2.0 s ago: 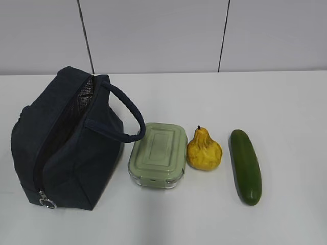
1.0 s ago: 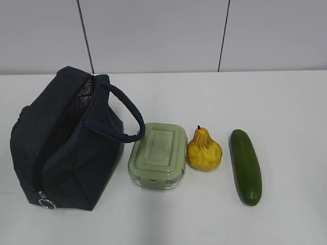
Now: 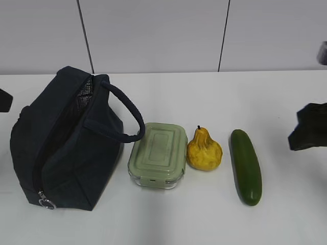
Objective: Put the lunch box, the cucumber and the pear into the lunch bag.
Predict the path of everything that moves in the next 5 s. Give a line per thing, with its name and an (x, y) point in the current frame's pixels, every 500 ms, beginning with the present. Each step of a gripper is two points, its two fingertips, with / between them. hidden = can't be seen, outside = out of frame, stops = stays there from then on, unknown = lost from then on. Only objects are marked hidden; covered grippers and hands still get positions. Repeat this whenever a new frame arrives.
green cucumber: (246, 167) (246, 167) (246, 167) (248, 159) (211, 130) (144, 86) (84, 55) (67, 95) (79, 110) hidden hidden
robot's left gripper: outside/(6, 105) (1, 106)/(16, 107) (2, 104)/(16, 105) (9, 116)/(23, 116) (29, 137)/(42, 138) (35, 141)/(39, 141) (38, 139)/(38, 139) (39, 138)/(39, 138) (39, 138)/(39, 138) (38, 136)/(38, 136) (37, 134)/(37, 134)
robot's right gripper: (295, 145)/outside (247, 145)/(276, 147) (230, 161)/(257, 161) (234, 169)/(253, 168) (233, 127)/(252, 126) (206, 85)/(224, 85) (62, 36)/(87, 38) (53, 106)/(76, 103) (61, 126)/(91, 113) (105, 76)/(134, 68) (193, 118)/(218, 107)

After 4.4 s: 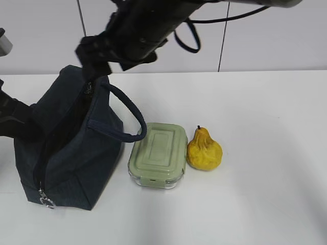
yellow pear: (204, 151) (204, 151) (204, 151) (191, 146) (125, 118) (74, 104) hidden hidden hidden hidden hidden
robot's right gripper: (88, 75)/(119, 67) (191, 114)/(216, 103) (190, 139)/(214, 129) (196, 137)/(205, 133) (144, 59)/(154, 56) (72, 91)/(84, 85) (61, 107)/(90, 91) (166, 126)/(191, 124) (178, 123)/(198, 134) (177, 139)/(191, 152) (170, 141)/(183, 153)

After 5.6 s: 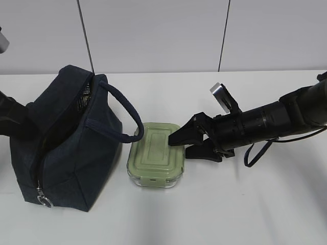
green-lidded lunch box: (156, 155) (156, 155) (155, 155) (154, 155) (159, 152) (163, 111) (143, 77) (106, 72) (69, 67) (71, 89) (74, 111)
robot's right gripper: (169, 142)/(183, 153) (170, 141)/(184, 152) (165, 144)/(180, 155) (166, 147)/(181, 156) (163, 152)/(171, 160) (190, 115)/(198, 121) (141, 46)/(152, 52) (87, 49)/(104, 49) (81, 64)/(97, 64) (117, 100)/(134, 102) (96, 109)/(114, 110)

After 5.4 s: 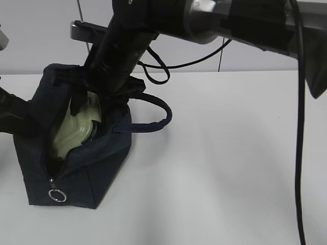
dark blue lunch bag: (71, 139) (71, 139) (72, 139) (90, 135) (130, 131) (152, 137) (153, 139) stops
green-lidded lunch box: (76, 129) (73, 132) (74, 134) (91, 131) (130, 129) (154, 134) stops
robot's left gripper: (37, 132)/(38, 132) (37, 132)/(37, 132) (37, 133)/(37, 133) (57, 127)/(57, 127) (95, 120)/(95, 120) (109, 122)/(112, 122) (87, 83)/(105, 86) (65, 127)/(83, 135) stops
robot's right gripper: (73, 109)/(97, 110) (87, 84)/(115, 82) (94, 106)/(113, 104) (126, 95)/(127, 95) (185, 108)/(185, 108) (188, 114)/(194, 112) (165, 83)/(193, 73) (121, 208)/(152, 174) (117, 226)/(143, 199) (106, 216)/(127, 196) (104, 209)/(119, 196)

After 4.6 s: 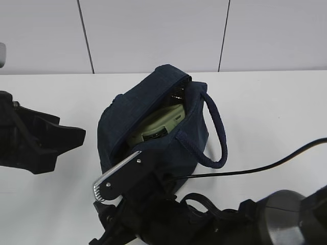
robot's left gripper: (64, 128)/(82, 136) (64, 129)/(82, 136) (64, 129)/(82, 136) (64, 129)/(81, 137) (65, 129)/(80, 137) (75, 152)/(89, 160) (67, 129)/(75, 133) (96, 135)/(101, 140) (99, 147)/(103, 152) (102, 152)/(102, 152) (102, 151)/(102, 151)
robot's right gripper: (100, 210)/(121, 191) (108, 206)/(118, 197) (117, 192)/(117, 192) (107, 170)/(107, 170) (110, 174)/(110, 174) (110, 143)/(110, 143) (110, 144)/(110, 144) (109, 149)/(109, 149) (108, 150)/(108, 150) (109, 149)/(109, 149) (105, 125)/(105, 125)

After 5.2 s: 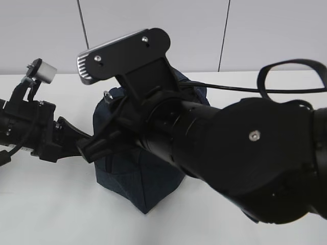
robot's left gripper: (102, 151)/(102, 151) (101, 153)/(101, 153) (99, 156)/(99, 156) (98, 157)/(98, 157) (97, 158)/(97, 158) (96, 158)/(96, 158) (85, 165)/(92, 171) (30, 149)/(45, 151) outside outside outside
robot's right gripper: (111, 111)/(111, 111) (146, 89)/(146, 89) (184, 70)/(184, 70) (195, 83)/(195, 83) (190, 99)/(190, 99) (191, 108)/(192, 108) (188, 72)/(205, 78) (215, 89)/(234, 90) (288, 154)/(314, 152) outside outside

